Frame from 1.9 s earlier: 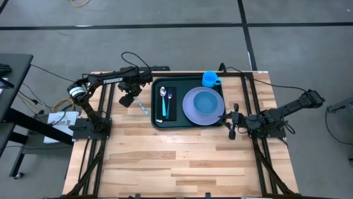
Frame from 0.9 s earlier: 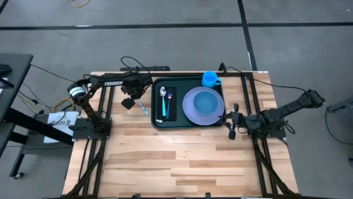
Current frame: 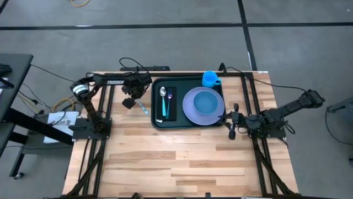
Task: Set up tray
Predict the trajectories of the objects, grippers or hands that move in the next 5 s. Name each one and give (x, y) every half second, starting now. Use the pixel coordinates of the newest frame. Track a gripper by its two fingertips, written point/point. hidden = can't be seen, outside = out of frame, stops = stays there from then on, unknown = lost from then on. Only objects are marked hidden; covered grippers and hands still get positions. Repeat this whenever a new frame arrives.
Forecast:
knife with light blue handle: (139, 102) (139, 102) (140, 102) (140, 100) (140, 99) (140, 98) (141, 98) (147, 95) (156, 95) (158, 96) (158, 97)
robot's left gripper: (135, 103)/(140, 97) (135, 103)/(140, 98) (137, 101)/(139, 98) (137, 100)/(138, 99) (137, 100)/(137, 100) (138, 95)/(139, 95) (136, 95)/(136, 95) (143, 89)/(143, 89) (161, 91)/(161, 91) (159, 96)/(159, 96) (154, 98)/(157, 96)

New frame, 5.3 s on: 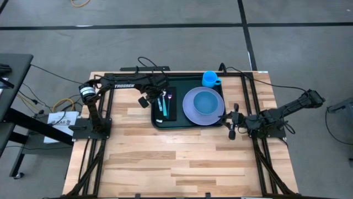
knife with light blue handle: (158, 97) (158, 97) (158, 97) (158, 98) (160, 94) (166, 95) (173, 100) (174, 101) (174, 103) stops
robot's left gripper: (156, 99)/(159, 97) (158, 103)/(161, 100) (158, 102)/(161, 101) (159, 102)/(160, 101) (157, 99)/(157, 98) (170, 94)/(171, 94) (173, 105)/(174, 105) (174, 106)/(175, 106) (174, 109)/(174, 109) stops

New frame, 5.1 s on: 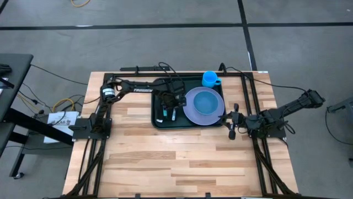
robot's left gripper: (172, 110)/(175, 110) (162, 102)/(165, 101) (130, 85)/(133, 84) (130, 90)/(133, 89) (156, 78)/(160, 79) (162, 90)/(164, 92) (143, 98)/(144, 101) (142, 108)/(143, 112) (140, 113)/(140, 116) stops

